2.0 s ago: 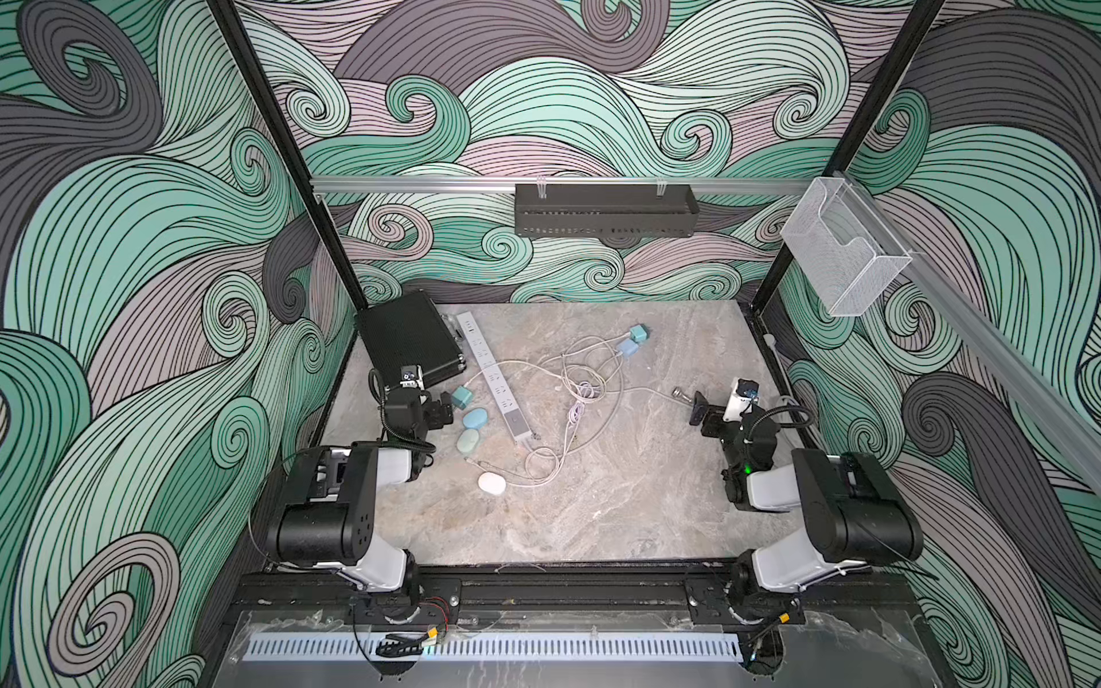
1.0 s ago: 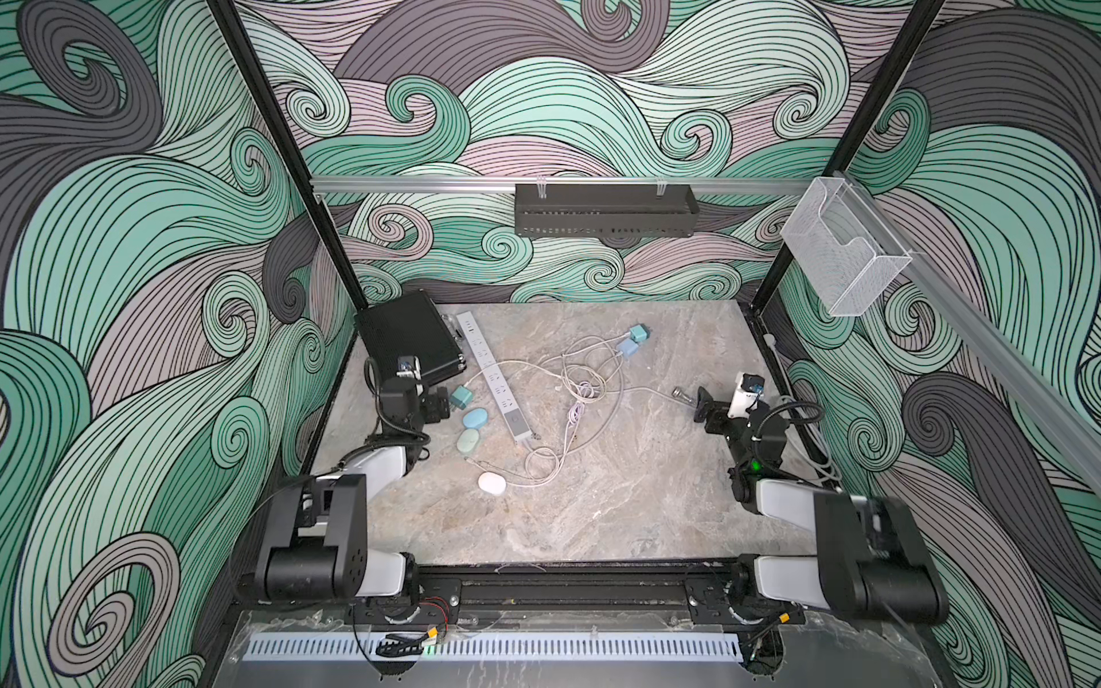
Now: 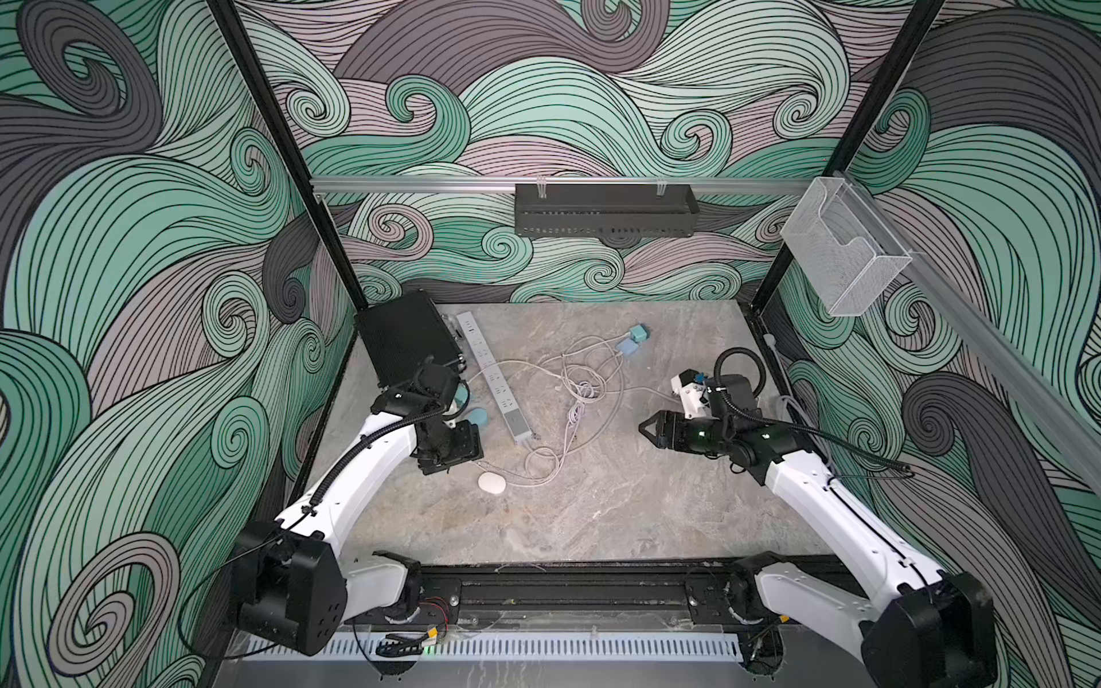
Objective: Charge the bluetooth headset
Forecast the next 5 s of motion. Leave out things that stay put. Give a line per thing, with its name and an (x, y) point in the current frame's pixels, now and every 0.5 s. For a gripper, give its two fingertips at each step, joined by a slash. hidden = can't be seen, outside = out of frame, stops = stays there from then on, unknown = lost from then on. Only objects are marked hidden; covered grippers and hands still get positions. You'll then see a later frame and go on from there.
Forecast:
teal charger plug: (461, 397) hidden hidden (459, 399) (459, 401) hidden hidden (564, 375) hidden hidden hidden
robot's left gripper: (449, 465)/(481, 454) (451, 446)/(478, 444) (447, 409)/(467, 412) (449, 389)/(472, 394) (457, 392)/(471, 396) (487, 353)/(501, 359) (540, 359)/(550, 371) (559, 364)/(568, 379) (571, 370)/(578, 386) stops
robot's right gripper: (640, 428)/(662, 432) (636, 431)/(657, 432) (631, 431)/(650, 431) (627, 430)/(645, 429) (625, 426)/(642, 425) (594, 390)/(612, 395) (571, 373)/(588, 379) (567, 370)/(583, 377) (561, 374)/(575, 379) stops

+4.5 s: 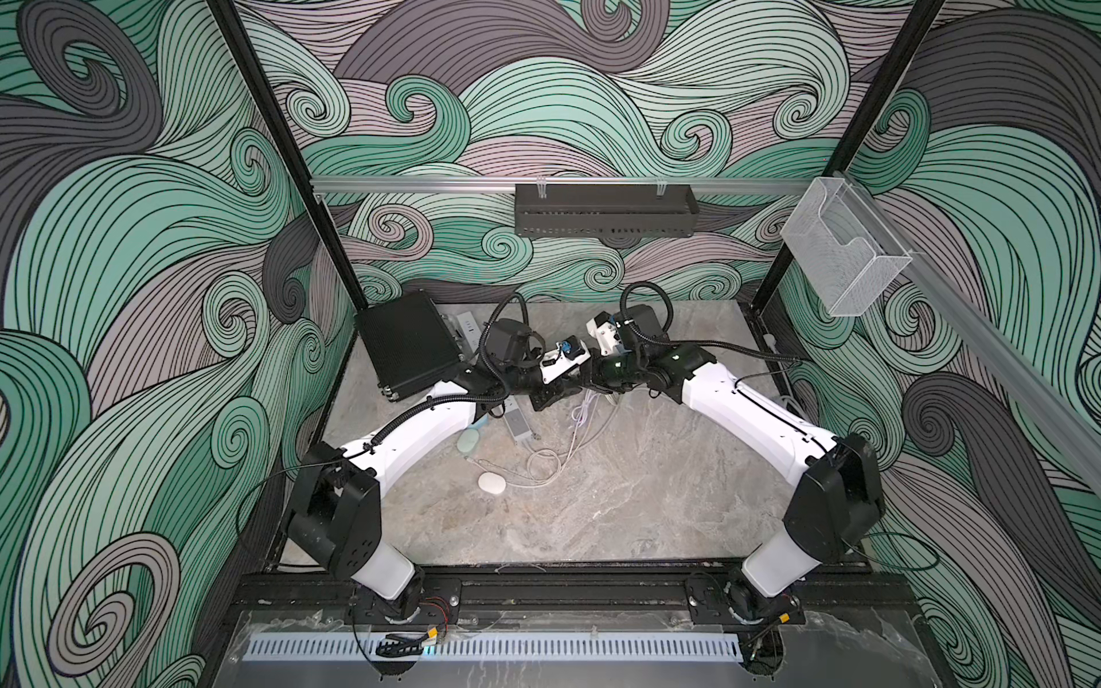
teal charger plug: hidden hidden (570, 384) (576, 388) (583, 392) (586, 389) (593, 387) (607, 394) (607, 399) (597, 404) hidden
white power strip: (494, 377) (494, 377) (494, 377) (494, 377) (494, 377) (494, 377) (501, 379) (536, 389) (552, 393) stops
robot's left gripper: (572, 372)/(579, 387) (568, 370)/(577, 388) (500, 361)/(523, 373) (475, 384)/(499, 378) (477, 390)/(503, 380) (483, 389)/(506, 380) (496, 394)/(512, 388) (531, 408)/(548, 404) (545, 403)/(569, 399) (490, 395)/(513, 386) (493, 421)/(515, 413)
robot's right gripper: (562, 376)/(573, 380) (563, 378)/(572, 380) (569, 373)/(578, 374) (573, 379)/(582, 380) (583, 382)/(591, 383) (584, 378)/(593, 380) (591, 378)/(600, 379) (606, 382)/(615, 383) (610, 387)/(619, 389) (586, 395)/(596, 395) (556, 380)/(567, 379)

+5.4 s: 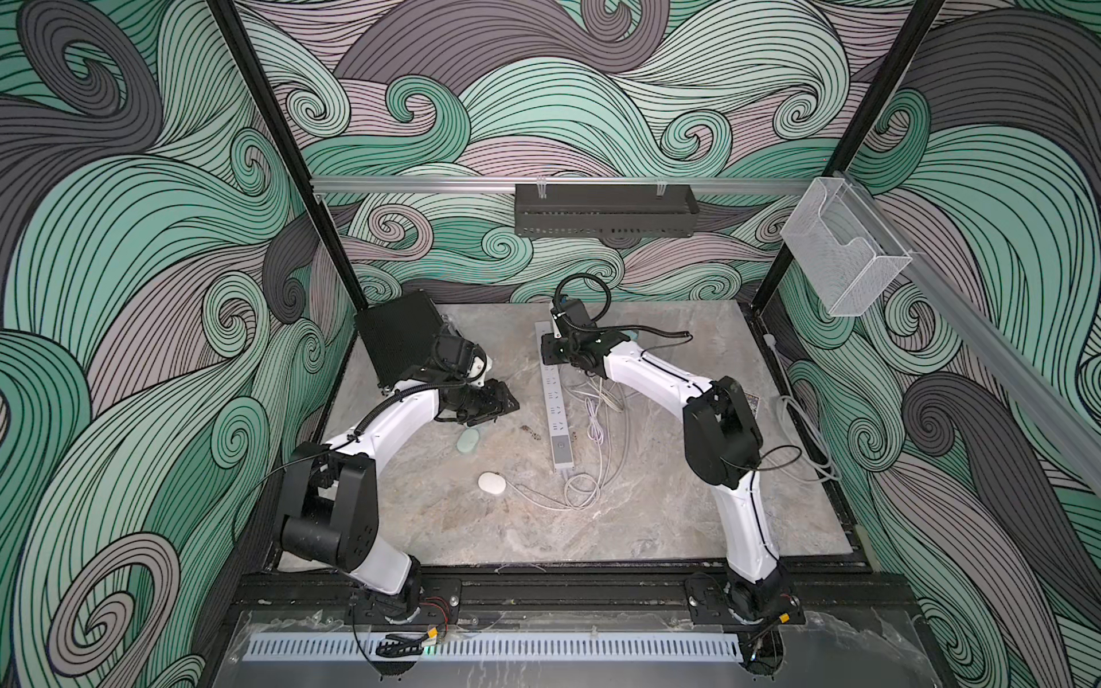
robot's right gripper: (544, 345)/(554, 344) (543, 345)/(552, 344) (545, 341)/(554, 341) (545, 340)/(554, 339) (542, 339)/(552, 338) (542, 340)/(551, 339) (544, 341)/(553, 341) (541, 345)/(551, 344) (542, 344)/(552, 344) (544, 356)/(566, 355) (552, 351)/(576, 353)

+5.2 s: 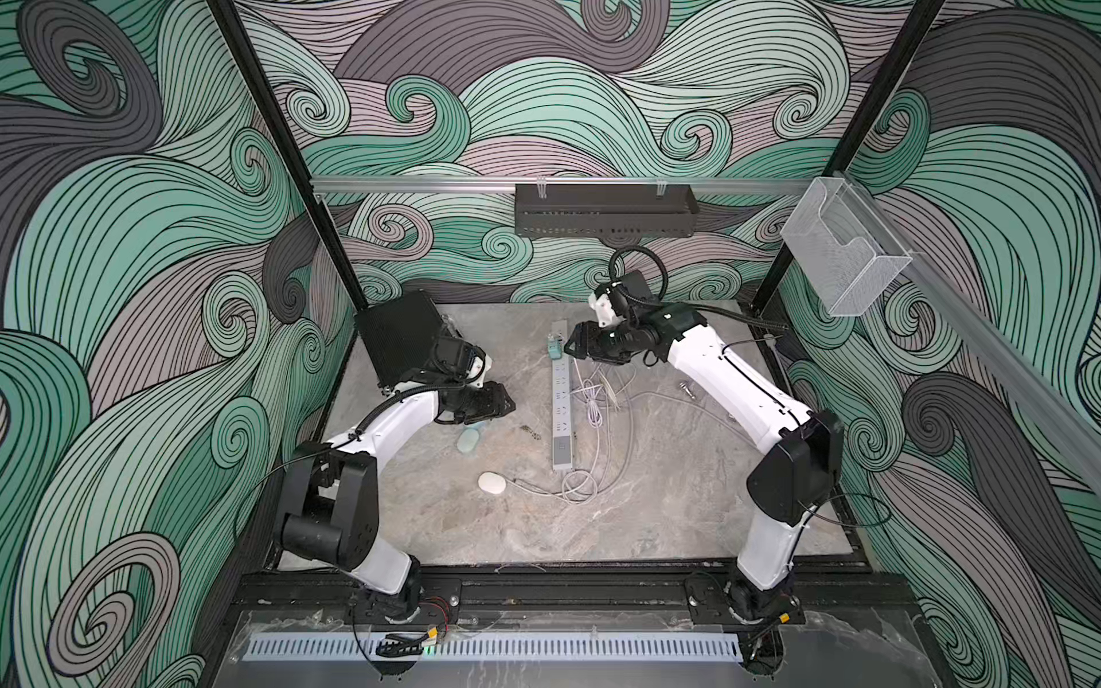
light blue charger plug: hidden (619, 347) (618, 351) (616, 352) (618, 354) (642, 363) (628, 363) (609, 363) (596, 364) (591, 366) (600, 364)
robot's left gripper: (494, 412)/(514, 407) (498, 408)/(517, 403) (501, 405)/(521, 400) (502, 407)/(521, 401) (501, 407)/(521, 401) (507, 393)/(527, 388) (549, 353)/(567, 353) (567, 359)/(584, 354) (579, 363)/(593, 359) (590, 368)/(596, 366) (597, 361)/(603, 357)
robot's right gripper: (565, 349)/(588, 354) (627, 352)/(650, 360) (617, 349)/(634, 356) (612, 346)/(632, 354) (613, 349)/(628, 355) (640, 358)/(657, 364) (622, 365)/(634, 361) (597, 375)/(605, 363) (589, 376)/(596, 363) (585, 374)/(592, 361) (602, 380)/(609, 372)

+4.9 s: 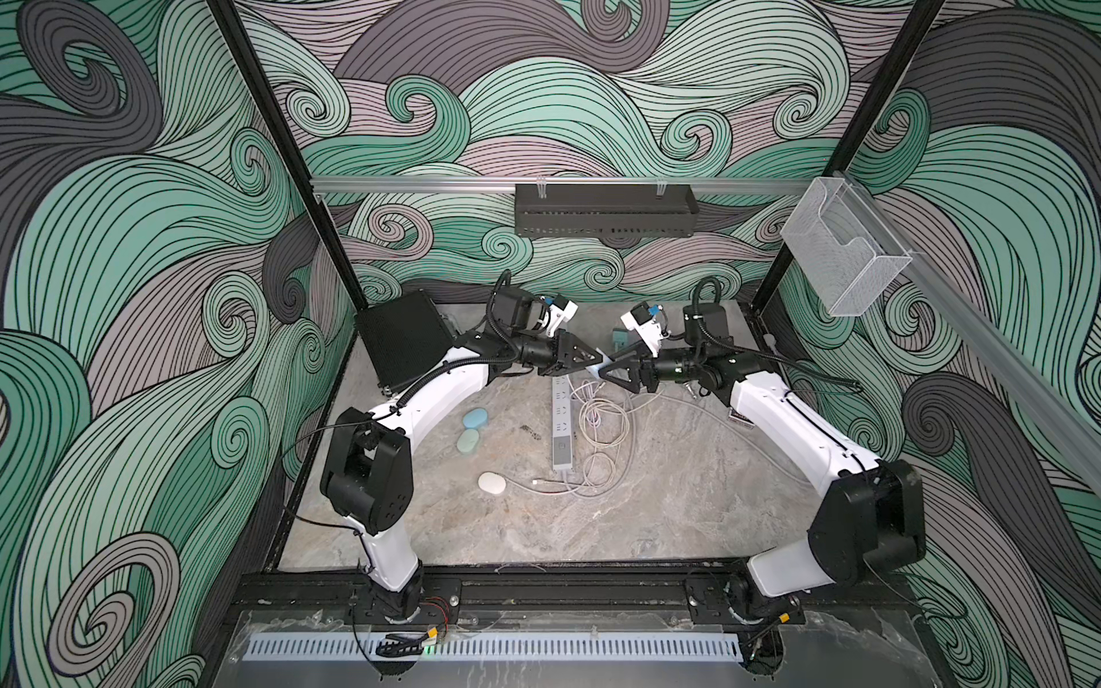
light blue charger plug: (599, 365) (603, 362) (602, 357) (604, 353) (619, 337) (624, 382) (626, 387) (626, 390) (626, 391) (627, 393) (615, 400)
robot's left gripper: (595, 364)/(601, 360) (601, 361)/(606, 357) (601, 354)/(606, 349) (603, 349)/(607, 344) (548, 359)/(561, 352) (522, 407)/(544, 401) (539, 425)/(565, 421) (551, 425)/(575, 421) (553, 421)/(569, 418) (540, 421)/(557, 418) (538, 421)/(563, 417)
robot's right gripper: (598, 373)/(607, 362) (607, 366)/(610, 369) (607, 347)/(605, 354) (608, 341)/(606, 346) (625, 334)/(628, 338) (626, 377)/(635, 380) (627, 382)/(636, 384) (625, 385)/(634, 388) (625, 385)/(634, 388) (626, 387)/(635, 390) (620, 395)/(631, 395)

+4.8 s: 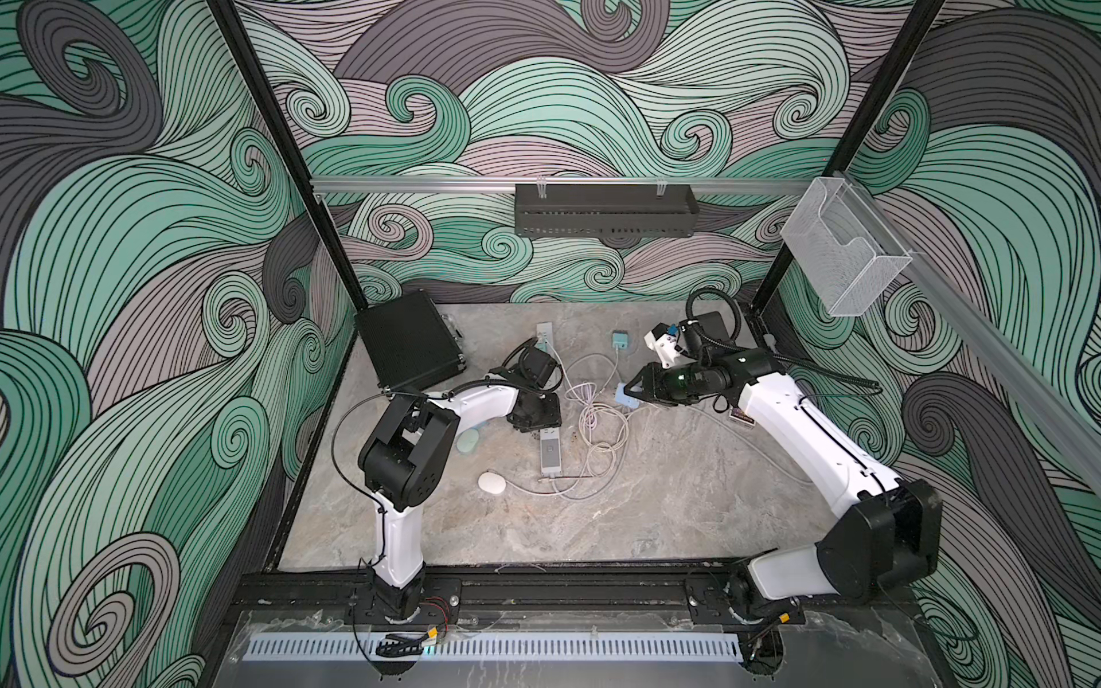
light blue charger plug: (628, 396) (596, 407) (574, 414) (567, 412) (561, 409) (562, 405) (564, 400) (563, 395) (560, 385) hidden hidden
robot's left gripper: (541, 425)/(561, 422) (509, 403)/(533, 397) (514, 400)/(534, 405) (523, 401)/(539, 425) (549, 393)/(558, 422) (558, 395)/(563, 414) (560, 391)/(566, 409) (560, 388)/(568, 405) (516, 386)/(539, 401) (488, 418)/(512, 417) (492, 411)/(515, 409)
robot's right gripper: (626, 391)/(635, 393) (594, 402)/(605, 401) (567, 404)/(578, 403) (561, 403)/(571, 401) (557, 403)/(567, 402) (557, 401)/(566, 400) (557, 399)/(573, 398) (563, 400)/(574, 400) (560, 387)/(571, 387) (543, 374)/(554, 373) (548, 380)/(559, 379)

